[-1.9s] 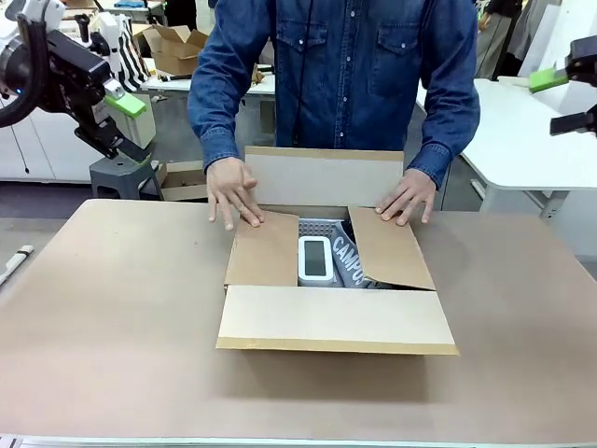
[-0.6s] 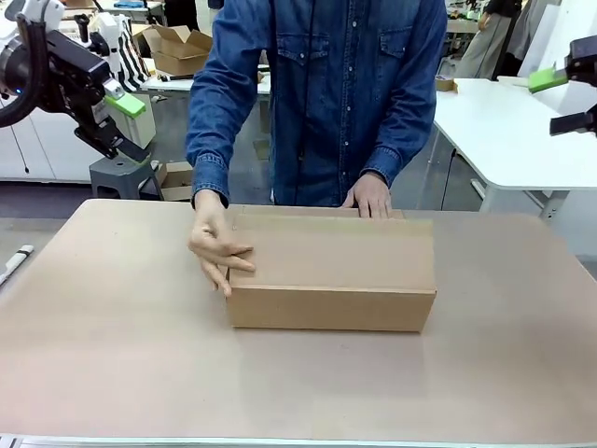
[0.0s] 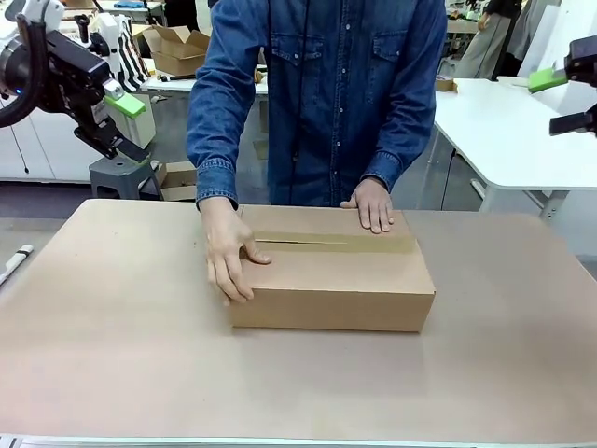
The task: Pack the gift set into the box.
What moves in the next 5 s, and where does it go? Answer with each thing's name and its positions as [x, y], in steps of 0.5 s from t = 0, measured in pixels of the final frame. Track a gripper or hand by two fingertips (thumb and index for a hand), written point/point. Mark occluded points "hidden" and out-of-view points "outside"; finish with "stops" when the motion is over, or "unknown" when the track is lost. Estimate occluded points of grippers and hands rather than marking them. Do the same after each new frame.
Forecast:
hand on the left: [269, 260]/[251, 297] [261, 231]/[230, 248] [275, 211]/[241, 224] [285, 207]/[252, 223] stops
hand on the right: [341, 205]/[366, 227] [365, 239]/[393, 257] [363, 240]/[393, 258] [357, 223]/[381, 240] [356, 215]/[378, 228] [354, 206]/[374, 216] stops
robot's left gripper: [139, 114]/[145, 157] [139, 114]/[145, 157] [139, 114]/[145, 157] [139, 114]/[145, 157] [139, 114]/[145, 157] [139, 114]/[145, 157] [139, 114]/[145, 157] [155, 119]/[163, 157] [261, 152]/[259, 151] [269, 148]/[267, 138] [263, 215]/[268, 176]
robot's right gripper: [546, 129]/[527, 86] [546, 129]/[527, 86] [546, 129]/[527, 86] [546, 129]/[527, 86] [546, 129]/[527, 86] [546, 129]/[527, 86] [546, 129]/[527, 86] [528, 127]/[508, 93] [389, 128]/[383, 136] [390, 140]/[391, 149] [361, 193]/[363, 221]

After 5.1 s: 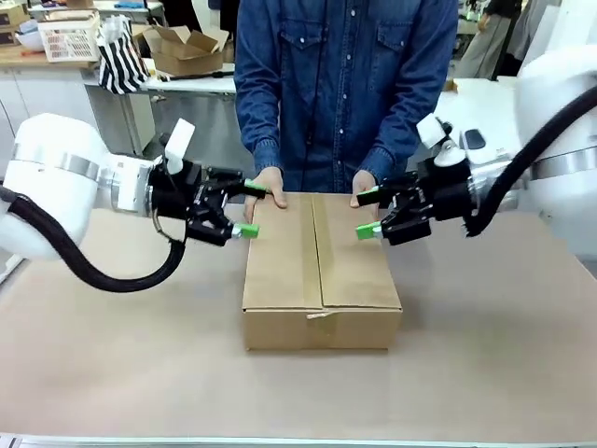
roll of brown packing tape: [443, 84] [443, 84] [443, 84] [443, 84] [443, 84] [443, 84] [443, 84] [443, 84] [445, 83] [436, 79] [408, 72]
hand on the left: [285, 206]/[252, 225] [285, 206]/[252, 225] [285, 206]/[252, 225] [285, 206]/[252, 225] [283, 205]/[251, 222] [278, 198]/[252, 214] [315, 193]/[303, 201] outside outside [392, 147]/[388, 154] [392, 85]/[397, 97]
hand on the right: [354, 206]/[375, 218] [354, 206]/[376, 218] [354, 206]/[376, 218] [354, 206]/[376, 218] [355, 205]/[375, 216] [359, 199]/[374, 211] [376, 195]/[371, 203] [418, 144]/[421, 144] [439, 98]/[452, 97] [432, 79]/[442, 80] [405, 87]/[401, 88]
robot's left gripper: [258, 235]/[265, 196] [256, 275]/[262, 241] [268, 278]/[276, 243] [278, 278]/[283, 243] stops
robot's right gripper: [356, 206]/[356, 235] [347, 250]/[345, 275] [350, 246]/[354, 273] stops

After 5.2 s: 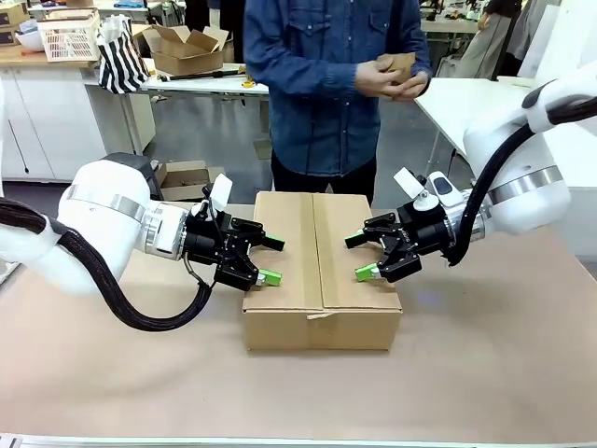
roll of brown packing tape: [396, 70] [365, 96] [346, 119] [332, 125] [327, 159] [323, 173] [323, 175] [320, 168] [318, 160] [319, 175] [321, 186]
hand on the left: [393, 61]/[400, 74] [348, 76]/[357, 82] [335, 73]/[332, 81] [327, 185]/[314, 192] [330, 303]/[317, 310] [324, 338]/[309, 349] [356, 327]/[327, 342] [363, 316]/[331, 343] [360, 288]/[332, 318] [338, 188]/[338, 212] [321, 183]/[323, 201]
hand on the right: [395, 90]/[384, 91] [378, 79]/[371, 108] [358, 91]/[356, 117] [331, 102]/[316, 116] [320, 141]/[325, 155] [318, 159]/[328, 173] [317, 163]/[327, 175] [315, 155]/[326, 169] [318, 157]/[323, 165] [321, 167]/[324, 180] [322, 178]/[327, 188]

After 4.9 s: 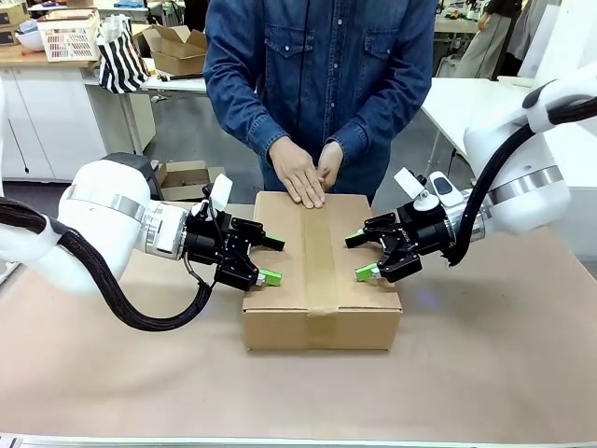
roll of brown packing tape: [317, 187] [335, 183] [355, 190] [375, 204] [380, 203] [385, 201] hidden hidden hidden hidden hidden
hand on the right: [320, 180]/[323, 189] [331, 170]/[343, 182] [352, 180]/[363, 190] [379, 203]/[382, 207] [377, 202]/[388, 204] [375, 201]/[393, 202] [374, 202]/[394, 202] [374, 203]/[391, 205] [374, 205]/[387, 208] stops
robot's left gripper: [280, 281]/[284, 246] [280, 281]/[284, 246] [280, 281]/[284, 246] [280, 281]/[284, 246] [280, 281]/[284, 246] [280, 281]/[284, 246] [280, 281]/[284, 246] [275, 249]/[282, 237] [274, 246]/[281, 236] [272, 240]/[279, 233] [270, 218]/[276, 222]
robot's right gripper: [346, 246]/[356, 275] [346, 246]/[356, 275] [346, 246]/[356, 275] [346, 246]/[356, 275] [346, 246]/[356, 275] [346, 246]/[356, 275] [346, 246]/[356, 275] [351, 226]/[363, 242] [444, 228]/[470, 195] [507, 235]/[532, 192] [495, 232]/[520, 189]

